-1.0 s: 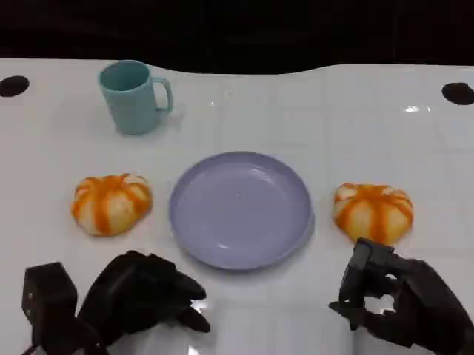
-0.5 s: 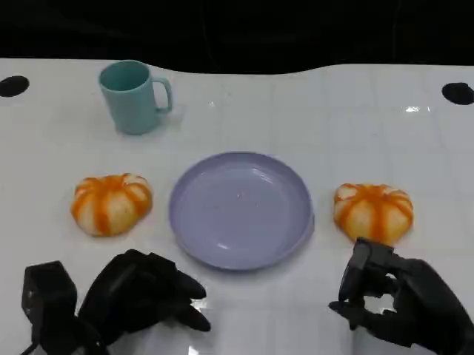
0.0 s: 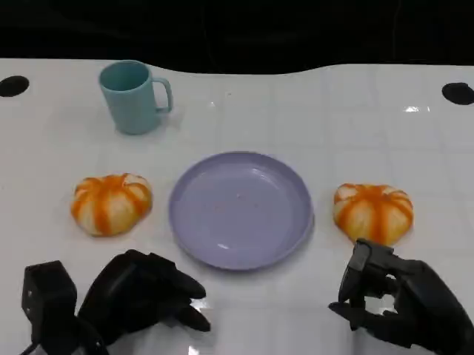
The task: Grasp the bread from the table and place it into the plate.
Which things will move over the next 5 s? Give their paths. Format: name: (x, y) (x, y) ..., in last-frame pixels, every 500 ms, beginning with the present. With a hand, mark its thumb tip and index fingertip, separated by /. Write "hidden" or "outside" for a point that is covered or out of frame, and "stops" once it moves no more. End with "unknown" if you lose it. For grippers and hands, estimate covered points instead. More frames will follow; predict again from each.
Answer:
orange striped bread roll: (373, 214) (373, 214) (373, 214) (373, 214) (373, 214) (373, 214) (376, 214) (382, 204) (378, 172) (330, 170) (250, 194)
left robot hand: (210, 329)/(206, 295) (210, 330)/(207, 297) (211, 331)/(207, 298) (210, 332)/(206, 299) (209, 333)/(206, 300) (209, 334)/(206, 300) (210, 339)/(207, 305) (211, 339)/(208, 305) (213, 339)/(209, 305) stops
right robot hand: (328, 305)/(341, 303) (343, 277)/(329, 240) (371, 269)/(349, 195) (370, 263)/(346, 190) (369, 257)/(343, 186) (369, 259)/(343, 190) (367, 248)/(344, 199) (365, 237)/(351, 211) (360, 206)/(355, 186) (316, 209)/(309, 186) (240, 225)/(229, 206)

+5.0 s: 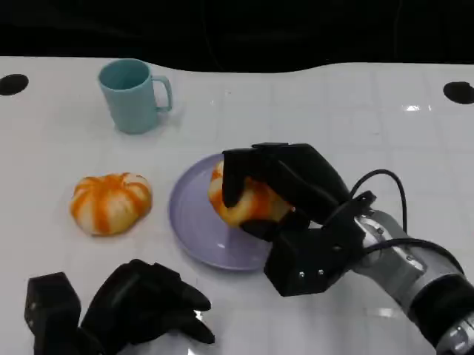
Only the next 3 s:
orange striped bread roll: (250, 194) (249, 203) (252, 225) (250, 231) stops
right robot hand: (240, 225)/(229, 206) (239, 228)/(220, 196) (251, 230)/(221, 167) (280, 251)/(250, 176) (315, 277)/(291, 227) (326, 298)/(322, 272) (330, 314)/(344, 308)

